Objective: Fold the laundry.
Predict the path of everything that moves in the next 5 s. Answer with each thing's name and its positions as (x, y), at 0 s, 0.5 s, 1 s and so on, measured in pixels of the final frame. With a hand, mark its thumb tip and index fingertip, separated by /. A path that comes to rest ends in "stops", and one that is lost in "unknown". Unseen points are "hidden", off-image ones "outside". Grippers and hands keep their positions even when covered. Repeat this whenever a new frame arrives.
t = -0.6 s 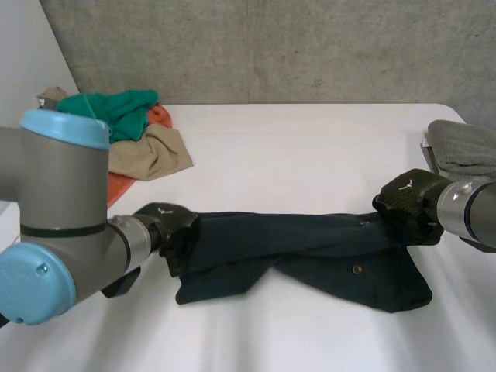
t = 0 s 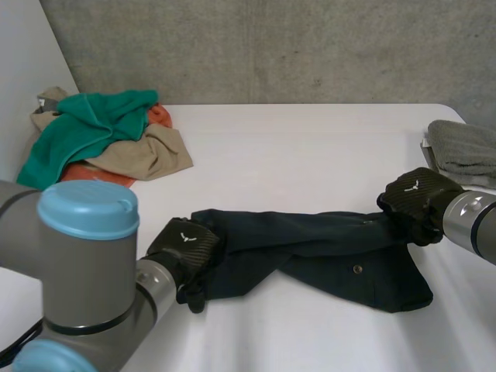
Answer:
dark navy shorts: (312, 255) (327, 249) (338, 245) (332, 247) (310, 175) (251, 119) (223, 165) (221, 194) (290, 250) (288, 237) (287, 225)
left robot hand: (197, 308)/(217, 254) (203, 281)/(225, 223) (209, 262)/(232, 204) (215, 275)/(235, 234) (202, 141)/(213, 106) (181, 96)/(192, 66) (179, 165)/(192, 131) (176, 178)/(193, 142) (180, 247)/(207, 210) (184, 237)/(206, 196) (187, 226)/(205, 181)
right robot hand: (411, 240)/(384, 211) (407, 207)/(381, 182) (404, 180)/(379, 160) (403, 182)/(378, 160) (405, 118)/(386, 90) (386, 111)/(371, 68) (330, 203)/(312, 149) (307, 197)/(294, 165) (376, 217)/(357, 179) (358, 171)/(335, 141) (339, 126)/(314, 104)

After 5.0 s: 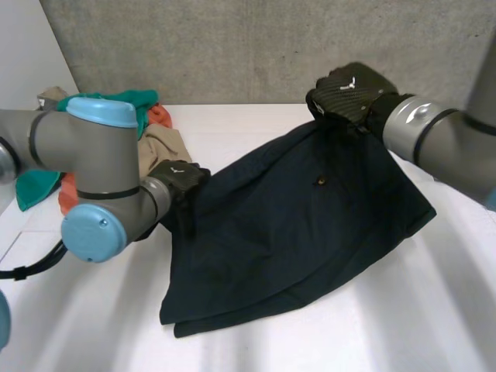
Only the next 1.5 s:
dark navy shorts: (287, 225) (279, 202) (271, 180) (275, 187)
left robot hand: (187, 226)/(205, 181) (183, 231)/(200, 190) (178, 235)/(196, 198) (170, 259)/(192, 222)
right robot hand: (339, 126)/(314, 104) (344, 166)/(320, 141) (349, 206)/(327, 179) (367, 242)/(341, 210)

